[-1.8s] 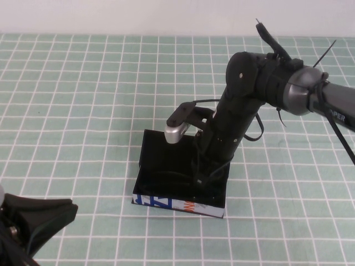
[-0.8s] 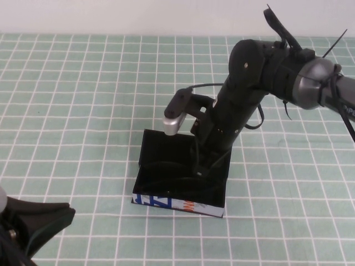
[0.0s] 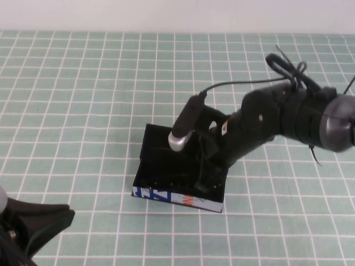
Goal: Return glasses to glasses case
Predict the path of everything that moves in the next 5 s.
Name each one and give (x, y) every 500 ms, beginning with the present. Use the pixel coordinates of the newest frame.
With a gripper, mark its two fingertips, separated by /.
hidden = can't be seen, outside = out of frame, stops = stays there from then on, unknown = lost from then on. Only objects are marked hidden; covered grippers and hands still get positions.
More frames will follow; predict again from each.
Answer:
black glasses: (179, 181) (180, 183) (181, 184) (197, 181) (204, 179) (205, 181) (206, 183) (207, 187) (207, 187) (207, 191) (206, 192)
black glasses case: (182, 168) (185, 169) (187, 169) (199, 167) (206, 164) (206, 164) (207, 165) (208, 169) (208, 170) (208, 174) (209, 177)
robot's left gripper: (69, 216)/(69, 216) (69, 217)/(69, 217) (69, 217)/(69, 217) (69, 218)/(69, 218) (69, 218)/(69, 218) (69, 218)/(69, 218) (70, 219)/(70, 219) (142, 216)/(142, 216) (166, 209)/(166, 209) (172, 198)/(172, 198) (171, 201)/(171, 201)
robot's right gripper: (200, 165)/(201, 164) (205, 161)/(206, 160) (197, 182)/(198, 180) (217, 172)/(217, 171) (221, 170)/(222, 168) (218, 158)/(223, 146) (210, 144)/(210, 144) (212, 119)/(212, 119) (216, 113)/(217, 113) (216, 131)/(216, 131) (204, 136)/(204, 136)

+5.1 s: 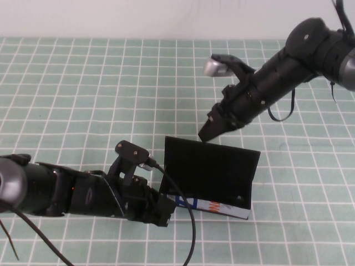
robot's left gripper: (171, 201)/(171, 201) (171, 201)/(171, 201) (173, 193)/(173, 193) (141, 156)/(141, 156) (58, 224)/(58, 224) (53, 246)/(53, 246) (53, 245)/(53, 245) (37, 204)/(37, 204) outside outside outside
robot's right gripper: (202, 133)/(202, 132) (188, 191)/(188, 191) (180, 182)/(180, 182) (231, 42)/(231, 42) outside (354, 205)/(354, 205) (352, 210)/(352, 210) stops

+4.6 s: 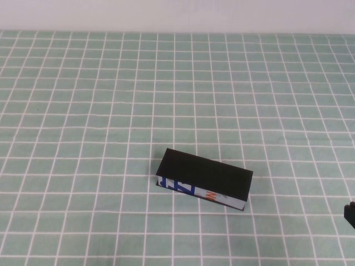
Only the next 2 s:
robot's right gripper: (351, 211)/(352, 211) (351, 211)/(352, 211) outside outside outside

